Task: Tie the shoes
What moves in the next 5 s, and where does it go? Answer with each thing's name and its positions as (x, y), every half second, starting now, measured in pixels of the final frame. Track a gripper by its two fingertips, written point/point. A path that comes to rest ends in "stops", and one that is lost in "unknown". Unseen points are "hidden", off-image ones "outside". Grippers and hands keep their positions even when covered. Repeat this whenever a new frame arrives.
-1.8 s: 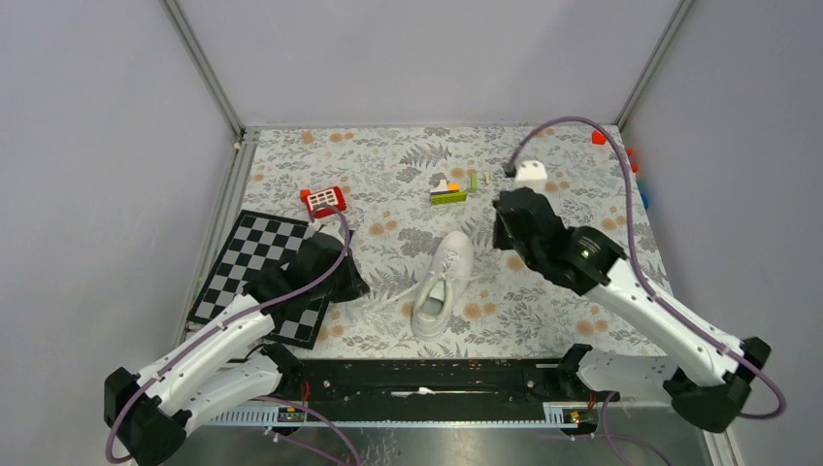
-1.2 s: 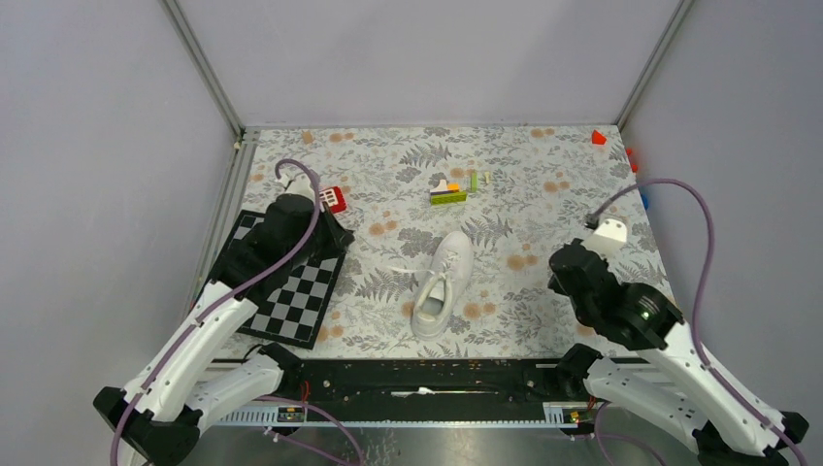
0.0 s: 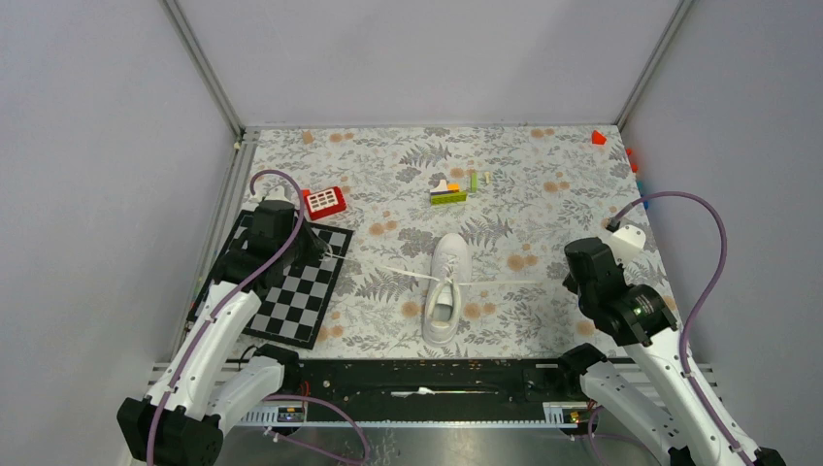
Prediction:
robot's left gripper: (324, 245)/(325, 245) (348, 232)/(348, 232) (369, 219)/(369, 219) (363, 211)/(364, 211) (361, 209)/(362, 209) (360, 208)/(361, 207) (342, 217)/(370, 203) (359, 263)/(371, 241) (402, 275)/(407, 249) (420, 272)/(422, 249) (425, 260)/(425, 260)
robot's right gripper: (580, 270)/(580, 270) (563, 257)/(563, 257) (539, 245)/(571, 258) (437, 263)/(463, 249) (414, 277)/(434, 259) (420, 269)/(421, 267) (426, 269)/(426, 269) (425, 271)/(425, 271) (425, 271)/(425, 271) (425, 270)/(425, 270) (424, 276)/(437, 268)

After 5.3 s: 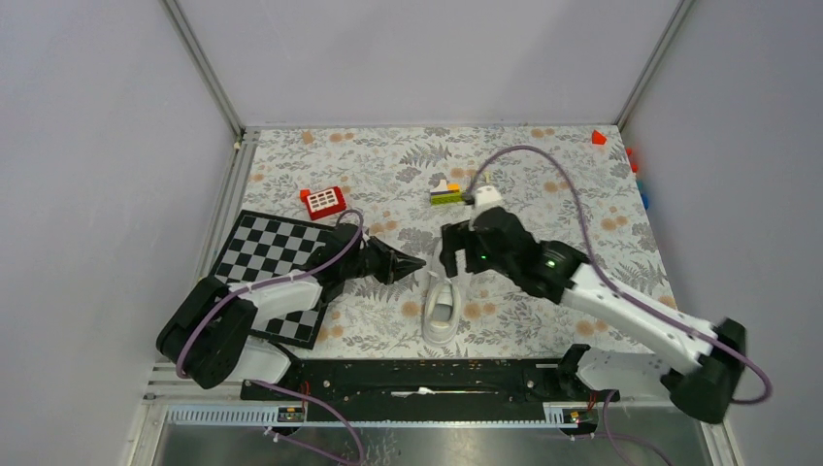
white lace-up shoe: (446, 288) (446, 288) (446, 288) (446, 288) (447, 288) (447, 286) (449, 283) (453, 276) stops
robot's right gripper: (441, 257)/(474, 246) (498, 296)/(508, 307) (490, 294)/(498, 308) (477, 291)/(482, 309) (466, 277)/(467, 297) (470, 281)/(470, 281) (461, 239)/(461, 239) (443, 237)/(466, 245) (466, 264)/(499, 267) (482, 285)/(494, 286) (478, 299)/(490, 301)

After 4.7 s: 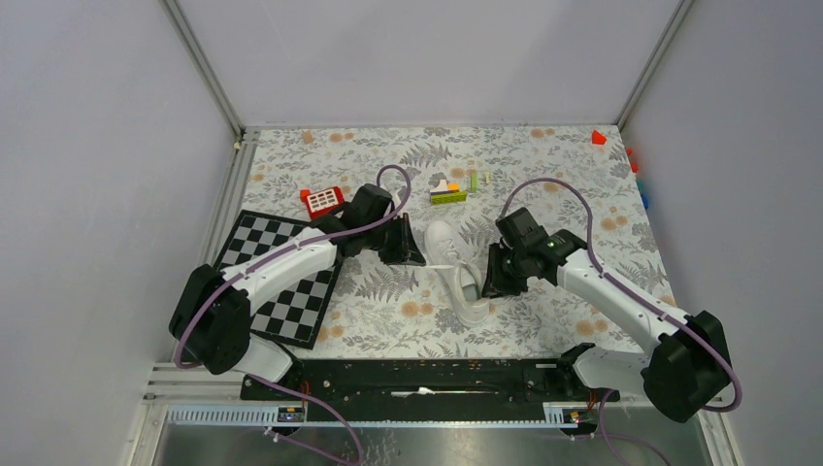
robot's right gripper: (483, 294)/(489, 295) (480, 302)/(480, 302) (481, 311)/(481, 311) (470, 301)/(481, 305) (455, 264)/(473, 265) (476, 261)/(489, 266) (475, 276)/(484, 294) (480, 265)/(484, 283) (480, 262)/(483, 281) (478, 265)/(478, 265) (469, 243)/(469, 243)

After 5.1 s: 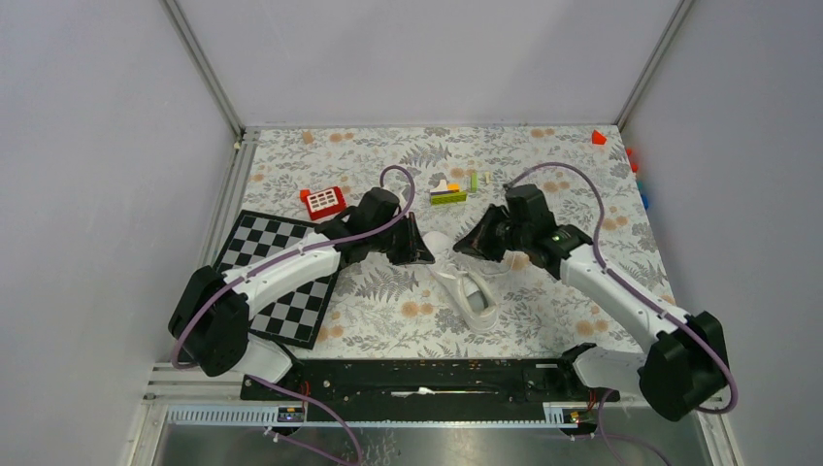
white lace-up shoe: (462, 281) (445, 283) (436, 286) (436, 286) (436, 286) (436, 286) (436, 286) (436, 286) (439, 289) (449, 296) (450, 296)
robot's left gripper: (433, 259)/(433, 259) (429, 246)/(429, 246) (427, 243)/(427, 243) (422, 254)/(422, 254) (423, 254)/(423, 254) (423, 255)/(424, 255) (424, 255)/(424, 255) (424, 255)/(424, 255) (425, 256)/(425, 256) (428, 259)/(428, 259) (436, 263)/(437, 263)
robot's right gripper: (454, 248)/(454, 248) (454, 258)/(454, 258) (456, 263)/(456, 263) (433, 241)/(445, 247) (447, 248)/(475, 258) (469, 266)/(493, 281) (453, 298)/(472, 311) (440, 304)/(451, 309) (453, 308)/(453, 308) (462, 312)/(475, 314) (470, 285)/(489, 300)

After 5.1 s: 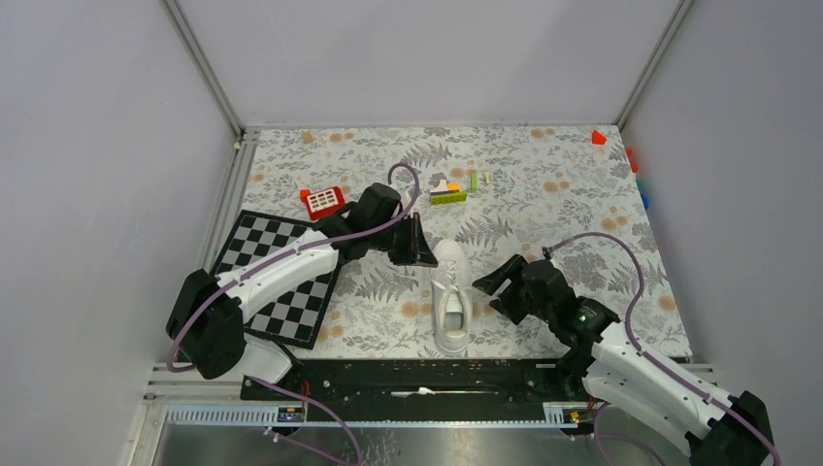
robot's right gripper: (474, 283)/(490, 301) (470, 283)/(474, 299) (467, 269)/(467, 269) (450, 269)/(453, 270) (449, 269)/(455, 271) (448, 268)/(450, 269) (444, 270)/(453, 273) (440, 268)/(450, 270) stops

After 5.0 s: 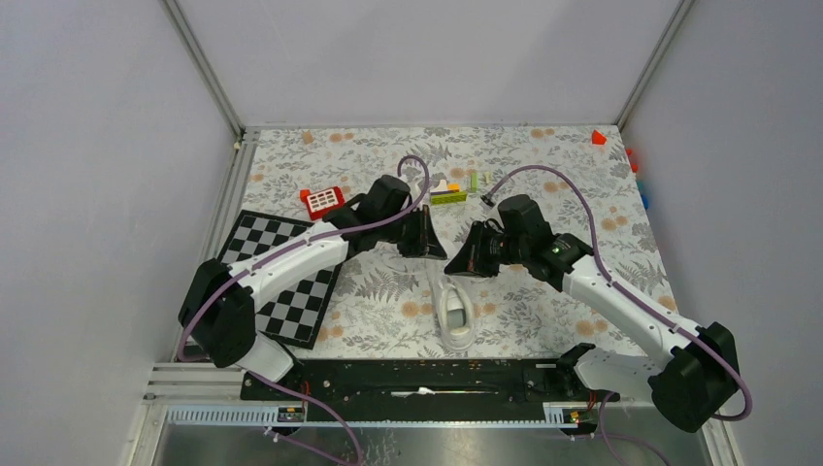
white lace-up shoe: (453, 293) (436, 287) stops
robot's left gripper: (445, 255)/(445, 255) (450, 249)/(450, 249) (447, 253)/(447, 253) (446, 254)/(446, 254) (444, 252)/(444, 252) (446, 254)/(447, 254) (446, 250)/(446, 250) (436, 257)/(436, 257) (438, 254)/(438, 254) (442, 247)/(448, 246) (430, 240)/(455, 242)
robot's right gripper: (445, 270)/(445, 270) (450, 265)/(450, 265) (443, 260)/(443, 260) (433, 259)/(433, 259) (425, 263)/(425, 263) (429, 270)/(429, 270) (429, 264)/(429, 264) (436, 256)/(436, 256) (428, 255)/(428, 255) stops

